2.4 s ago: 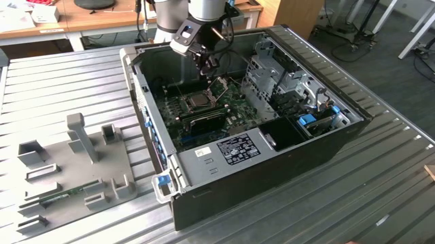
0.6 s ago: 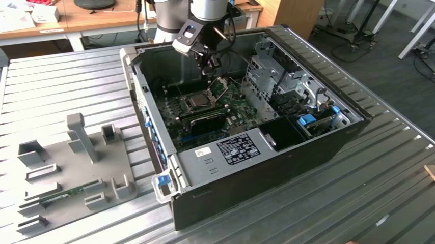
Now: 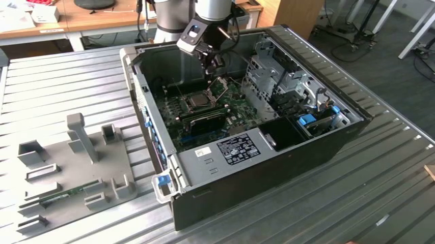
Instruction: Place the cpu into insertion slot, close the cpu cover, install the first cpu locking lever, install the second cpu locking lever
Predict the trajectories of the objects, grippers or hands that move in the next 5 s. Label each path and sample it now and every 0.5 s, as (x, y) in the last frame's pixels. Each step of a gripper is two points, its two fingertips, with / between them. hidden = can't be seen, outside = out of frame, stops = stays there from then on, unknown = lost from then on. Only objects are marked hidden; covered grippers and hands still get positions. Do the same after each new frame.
gripper: (208, 79)/(208, 78) (210, 78)/(210, 78) (211, 78)/(211, 78) (213, 78)/(212, 78) (214, 77)/(214, 77) (216, 77)/(216, 77) (217, 77)/(217, 77) (215, 78)/(214, 78) (210, 80)/(210, 80) (207, 82)/(207, 82) (206, 82)/(206, 82)

